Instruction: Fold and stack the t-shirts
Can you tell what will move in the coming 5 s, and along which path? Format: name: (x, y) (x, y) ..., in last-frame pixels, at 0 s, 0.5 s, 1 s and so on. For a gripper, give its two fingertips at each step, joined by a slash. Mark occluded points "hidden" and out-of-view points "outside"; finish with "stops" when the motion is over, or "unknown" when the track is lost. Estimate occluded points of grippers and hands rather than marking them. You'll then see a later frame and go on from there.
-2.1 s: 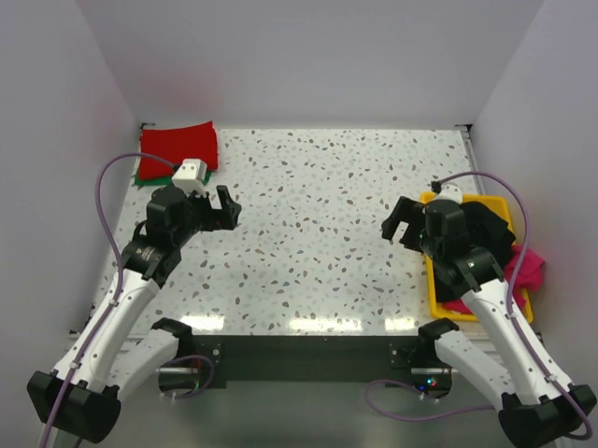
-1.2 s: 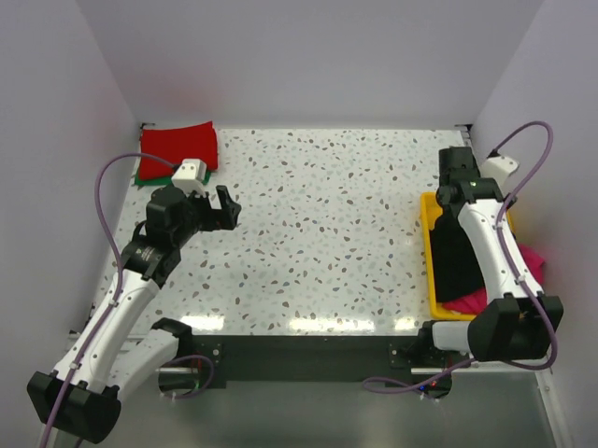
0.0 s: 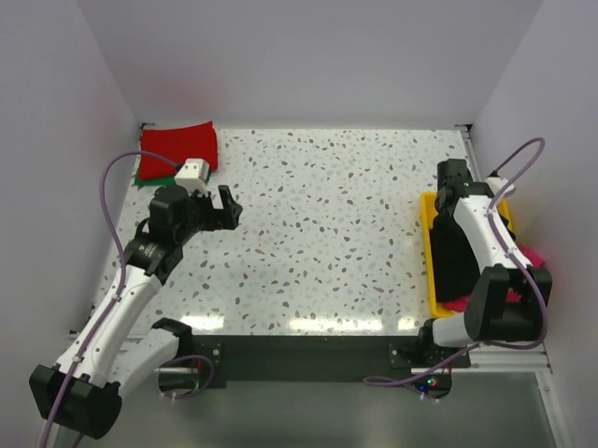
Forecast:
black t-shirt with white label: (473, 225) (435, 171) (370, 151) (281, 238) (281, 238) (279, 237) (278, 235) (276, 230) (271, 224) (265, 217) (260, 238)
robot's left gripper: (209, 206)/(241, 206) (209, 206)/(241, 206) (209, 206)/(241, 206) (230, 241)/(254, 236) (248, 250)/(265, 247) (254, 251)/(257, 250) (249, 225)/(250, 225) (209, 180)/(211, 180) (180, 164)/(181, 163) (144, 135)/(146, 134) (212, 163)/(230, 153)
robot's right gripper: (473, 231)/(473, 231) (477, 149)/(478, 149) (368, 121)/(368, 121) (324, 224)/(348, 226) (310, 245)/(333, 247) (299, 249)/(317, 251) (313, 236)/(313, 236) (373, 187)/(373, 187) (421, 177)/(421, 177) (434, 185)/(434, 185) (370, 182)/(397, 190)

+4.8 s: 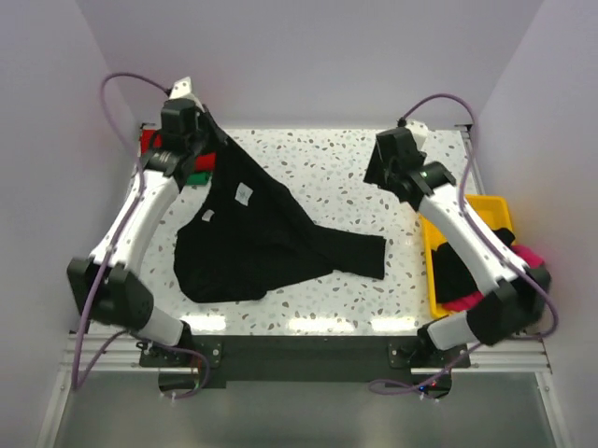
black t-shirt with white label: (259, 236) (261, 242) (262, 243) (265, 242) (278, 237) (275, 234) (274, 231) (277, 231) (281, 227) (287, 221) (289, 210)
robot's left gripper: (219, 134)/(224, 132) (195, 197)/(213, 183) (186, 257)/(201, 239) (183, 264)/(196, 245) (189, 247)/(195, 239) (180, 233)/(181, 231) (188, 229)/(195, 215) (205, 239)/(216, 228) (212, 253)/(225, 244) (232, 252)/(233, 252) (221, 246)/(221, 246)
robot's right gripper: (374, 173)/(398, 180) (350, 233)/(375, 236) (336, 257)/(351, 256) (337, 233)/(337, 233) (349, 167)/(349, 167) (356, 168)/(360, 169) (354, 204)/(373, 208) (359, 197)/(359, 197) (360, 185)/(360, 185) (361, 175)/(361, 175) (375, 158)/(375, 158)

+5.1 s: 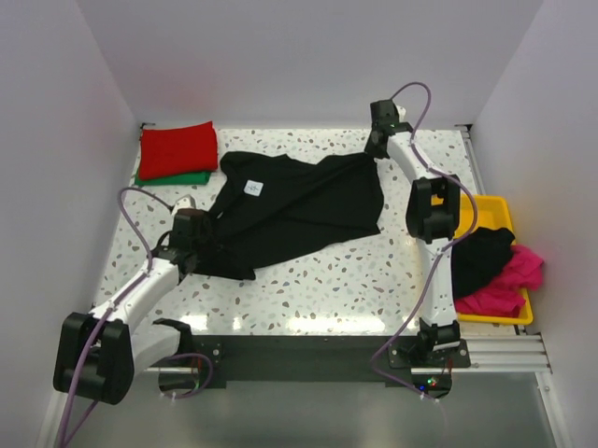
robot's left gripper: (217, 244)/(217, 244) (219, 244)/(219, 244) (221, 241)/(222, 241) (223, 239)/(224, 239) (222, 240)/(223, 239) (222, 240)/(223, 239) (221, 245)/(222, 244) (220, 247)/(223, 245) (199, 252)/(214, 241) (189, 276)/(202, 264) (197, 262)/(201, 258)
robot's right gripper: (374, 154)/(374, 154) (364, 144)/(364, 144) (355, 134)/(375, 140) (378, 206)/(392, 212) (375, 217)/(387, 222) (370, 214)/(374, 216) (383, 222)/(383, 222) (395, 227)/(395, 227) (399, 221)/(399, 221) (395, 218)/(395, 218) (393, 217)/(393, 217)

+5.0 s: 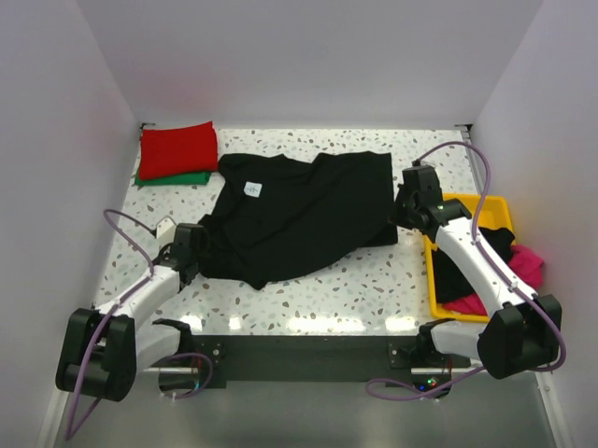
black t-shirt with white label: (296, 215) (294, 198) (291, 192) (285, 212) (280, 94) (285, 143) (291, 182) (295, 192) (298, 201) (295, 193) (295, 194)
robot's left gripper: (198, 261)/(200, 259) (189, 188)/(189, 188) (127, 123)/(127, 123) (169, 76)/(169, 76) outside (180, 131)/(180, 131) (191, 232)/(191, 232) (185, 249)/(185, 249) (189, 232)/(189, 231) (192, 211)/(199, 202) (193, 245)/(205, 231)
robot's right gripper: (393, 217)/(393, 217) (405, 180)/(405, 180) (488, 128)/(488, 128) (435, 99)/(435, 99) (430, 39)/(430, 39) (406, 151)/(406, 151) (396, 249)/(396, 249) (406, 255)/(406, 255) (400, 245)/(400, 245) (389, 229)/(389, 229) (385, 227)/(385, 227)

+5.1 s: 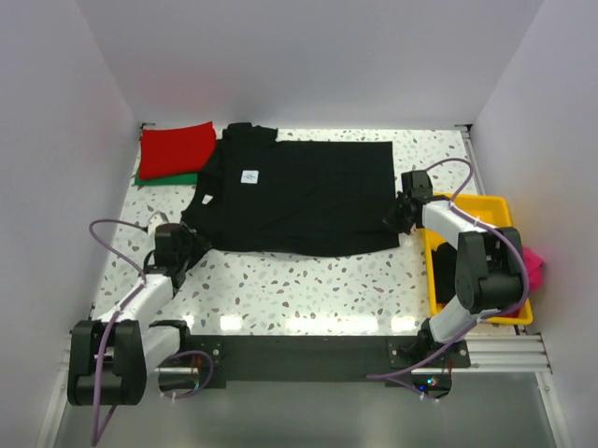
robot's left gripper: (196, 253)/(207, 241) (203, 247)/(208, 243) (202, 234)/(202, 234) (204, 238)/(204, 238) (210, 233)/(210, 232) (218, 210)/(218, 210) (214, 201)/(227, 191) (211, 237)/(219, 230) (221, 241)/(230, 232) (229, 233)/(233, 230) (229, 222)/(229, 222)

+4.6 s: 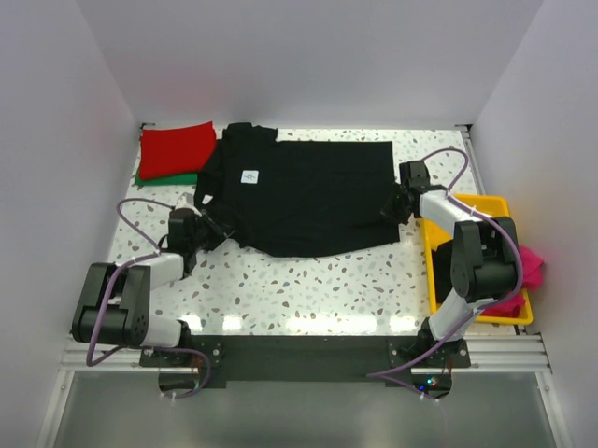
robot's left gripper: (231, 231)/(233, 229) (226, 224)/(228, 222) (228, 243)/(239, 232) (234, 239)/(241, 232) (237, 232)/(239, 230) (236, 230)/(236, 230) (227, 247)/(234, 241) (237, 253)/(250, 243) (243, 249)/(246, 246) (247, 243)/(247, 243) (242, 254)/(242, 254)

